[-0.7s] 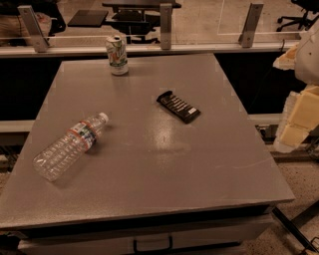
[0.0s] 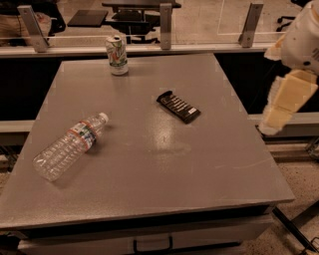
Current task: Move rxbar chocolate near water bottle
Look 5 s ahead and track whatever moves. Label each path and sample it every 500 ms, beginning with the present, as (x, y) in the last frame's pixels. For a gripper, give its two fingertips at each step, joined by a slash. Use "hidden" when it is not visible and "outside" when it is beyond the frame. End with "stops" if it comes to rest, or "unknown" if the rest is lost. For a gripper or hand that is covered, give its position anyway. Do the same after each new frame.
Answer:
black rxbar chocolate bar: (178, 107) (178, 107) (178, 107) (178, 107) (178, 107) (178, 107) (178, 107) (178, 107) (177, 107) (173, 107) (164, 110)
robot gripper: (267, 131)/(266, 55) (237, 102)/(247, 48) (214, 95)/(228, 52) (192, 98)/(209, 62) (178, 104)/(195, 73) (170, 109)/(187, 83) (170, 111)/(185, 91) (170, 114)/(184, 98) (170, 113)/(181, 101) (168, 111)/(176, 102) (161, 110)/(167, 104)

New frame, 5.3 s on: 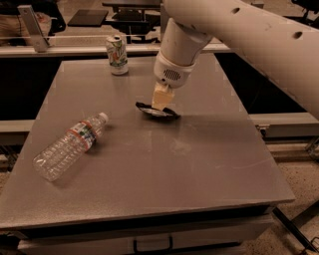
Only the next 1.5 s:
black rxbar chocolate bar: (158, 112) (147, 117) (139, 123) (135, 127)
robot gripper: (157, 110)/(162, 106) (148, 115)/(151, 111) (139, 121)/(143, 117) (135, 124)/(138, 120)

